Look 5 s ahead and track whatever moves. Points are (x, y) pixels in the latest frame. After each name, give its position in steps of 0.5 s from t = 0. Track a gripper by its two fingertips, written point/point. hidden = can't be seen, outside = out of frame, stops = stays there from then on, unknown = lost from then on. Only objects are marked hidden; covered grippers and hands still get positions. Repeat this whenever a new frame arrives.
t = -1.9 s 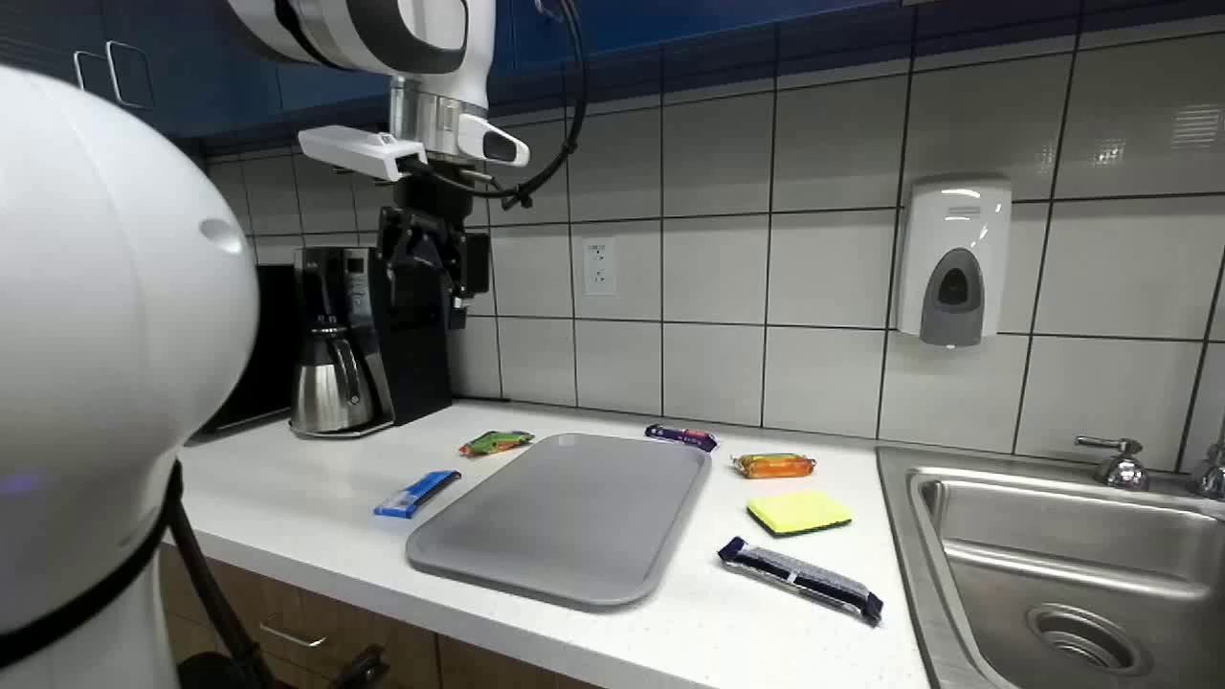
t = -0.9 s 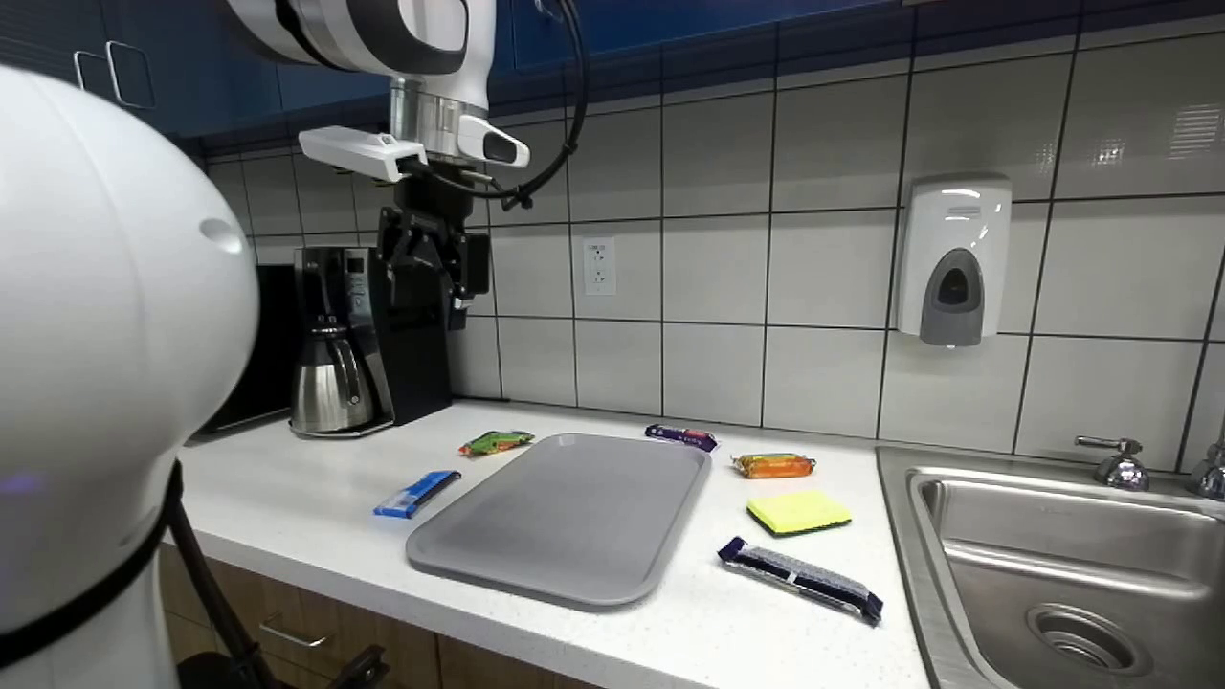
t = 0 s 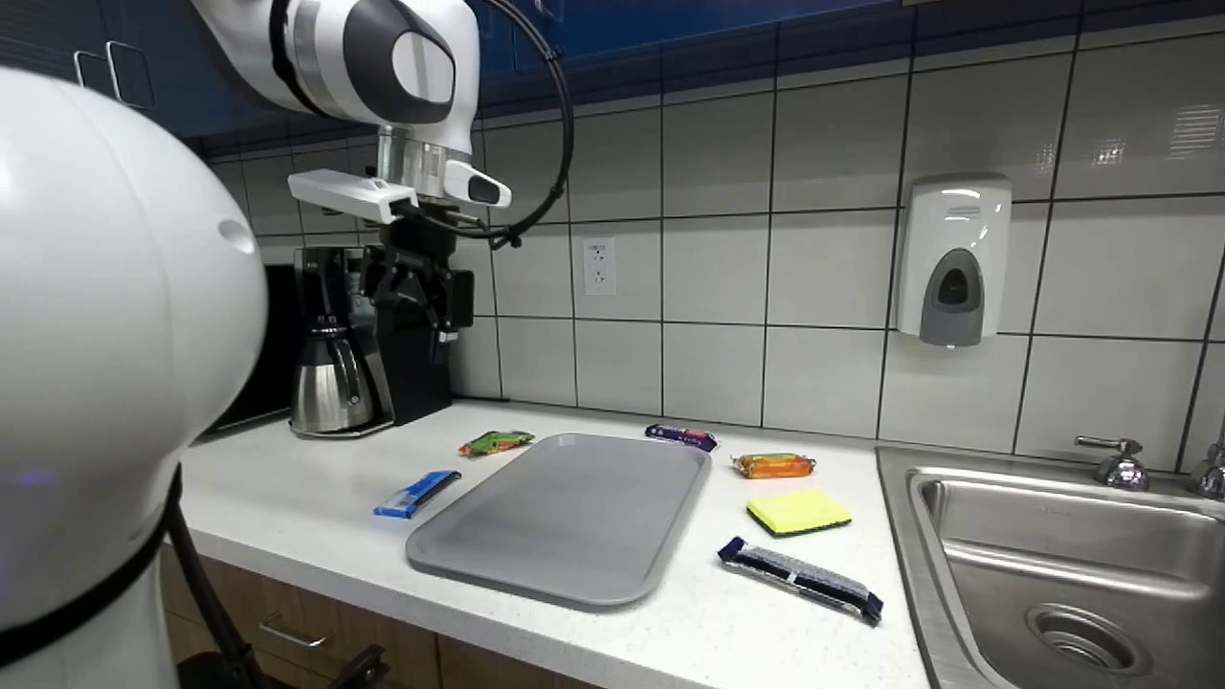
gripper: (441, 359)/(386, 339) (443, 386)/(386, 367) (447, 404)/(389, 388) (454, 417)/(394, 407) (449, 430)/(391, 424) (440, 451)/(384, 449) (442, 470)/(389, 468) (447, 481)/(395, 479) (450, 482)/(398, 481) (443, 488)/(409, 487) (435, 488)/(417, 487)

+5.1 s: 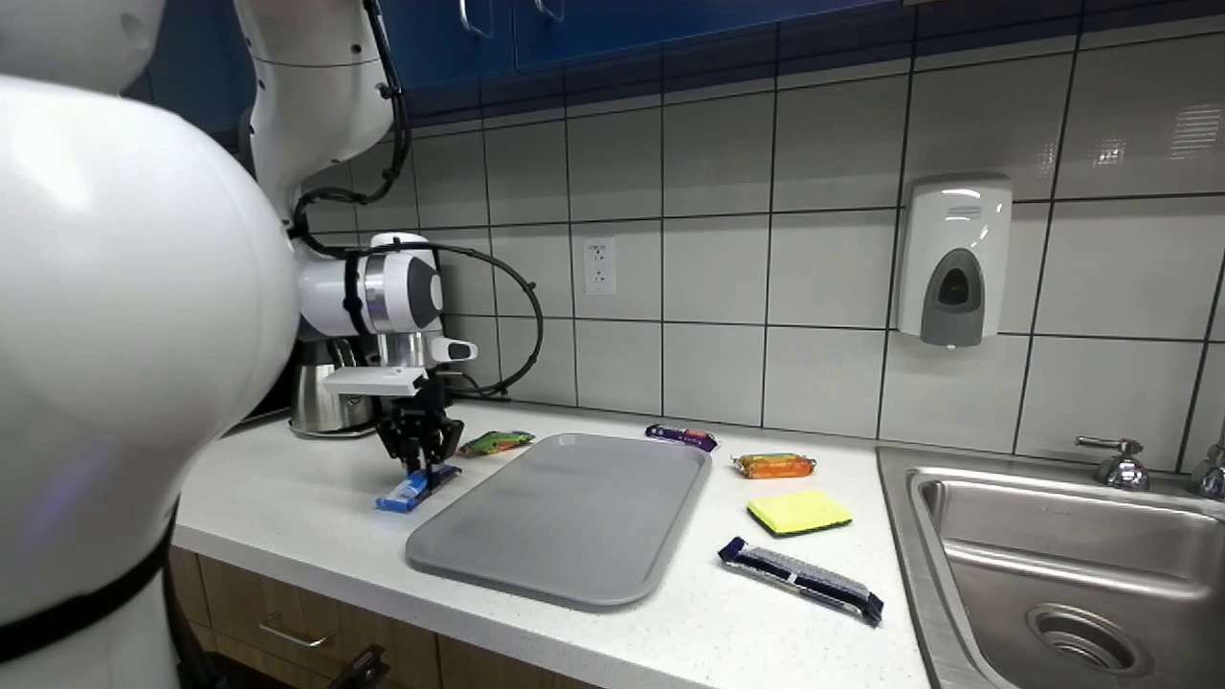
blue snack bar: (419, 488) (419, 452) (429, 427) (441, 428) (450, 448) (465, 472) (480, 496) (486, 530) stops
gripper: (434, 485)/(417, 484) (432, 448)/(418, 447) (441, 426)/(430, 425) (456, 421)/(446, 420) (461, 452)/(450, 451) (481, 477)/(470, 477) (495, 494)/(484, 494) (507, 509)/(484, 509) (525, 498)/(468, 498) (528, 471)/(469, 471) (521, 443)/(465, 441)

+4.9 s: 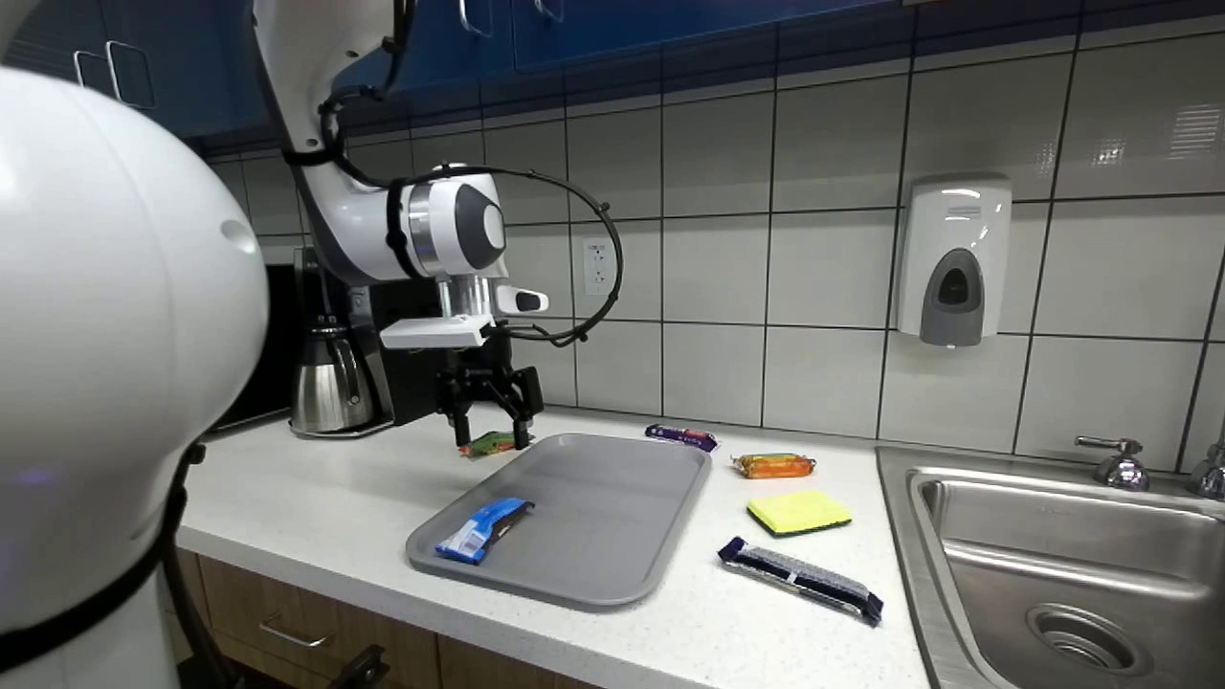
gripper: (522, 447)/(466, 445) (514, 428)/(461, 423) (503, 424)/(457, 418) (497, 426)/(457, 418) (500, 432)/(464, 424) (503, 437)/(471, 428) (506, 444)/(475, 435) (509, 447)/(480, 438) (507, 447)/(483, 439) (499, 446)/(492, 443) (499, 445)/(493, 443)

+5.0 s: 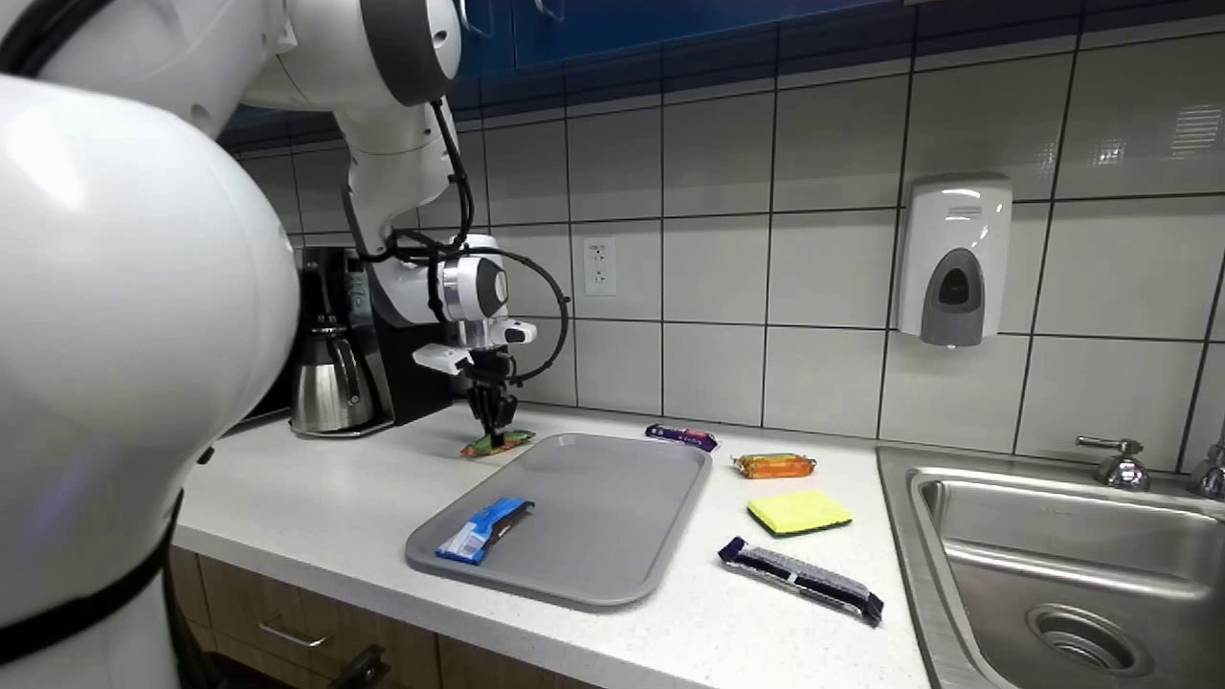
green snack bar: (498, 442) (498, 420) (506, 404) (513, 409) (519, 426) (525, 443) (529, 459) (532, 472) (534, 482) stops
gripper: (499, 445)/(493, 443) (500, 423)/(494, 421) (509, 406)/(502, 405) (517, 413)/(509, 411) (528, 435)/(520, 434) (532, 451)/(524, 450) (532, 460)/(524, 459) (537, 474)/(528, 472) (552, 473)/(519, 466) (562, 442)/(515, 432) (561, 424)/(515, 415)

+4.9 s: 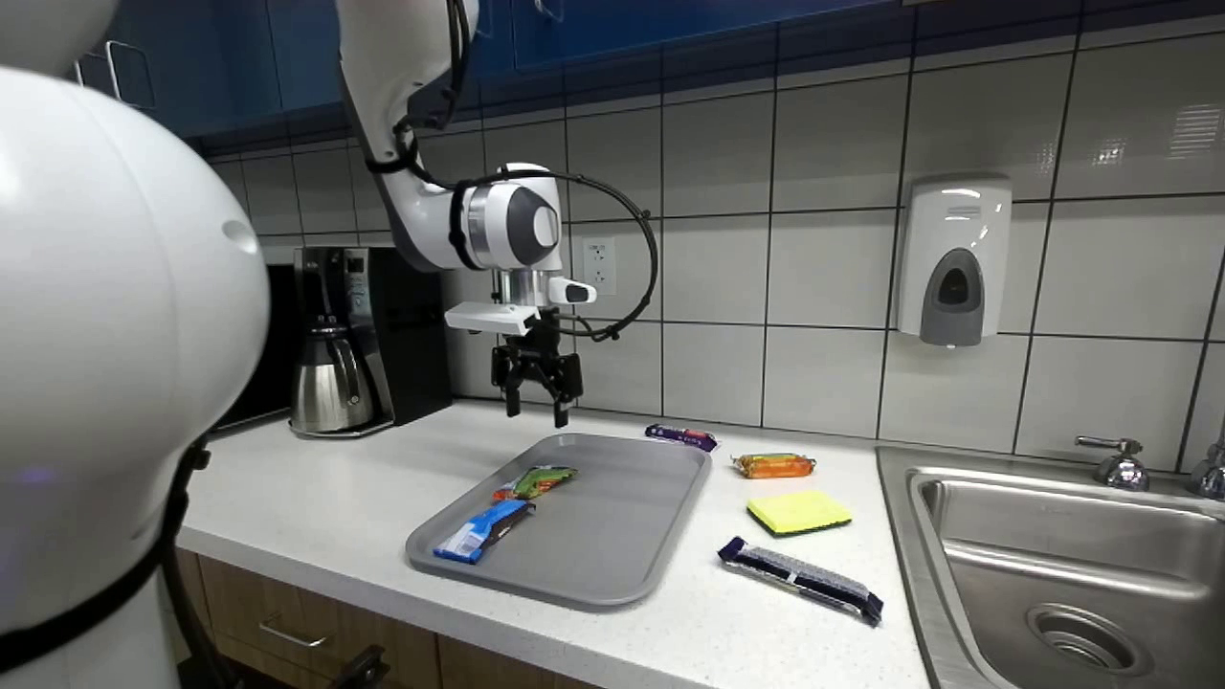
gripper: (561, 425)/(515, 416) (561, 424)/(515, 415) (562, 424)/(516, 414) (570, 421)/(532, 409) (599, 424)/(570, 409) (622, 424)/(602, 407) (634, 422)/(620, 404) (644, 420)/(635, 403) (662, 421)/(655, 405) (673, 428)/(668, 412) (674, 436)/(672, 421)

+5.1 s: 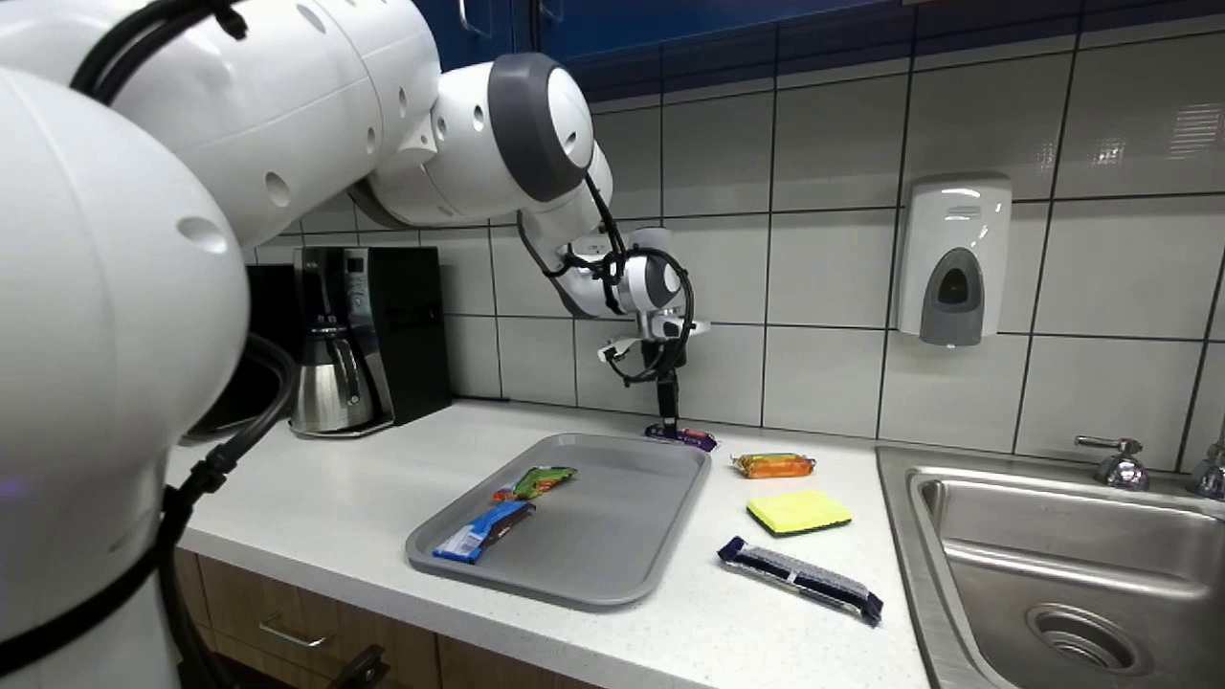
purple snack bar: (680, 436) (680, 436) (680, 436) (680, 436) (680, 436) (683, 436) (681, 431) (679, 426) (678, 411) (671, 411) (666, 410)

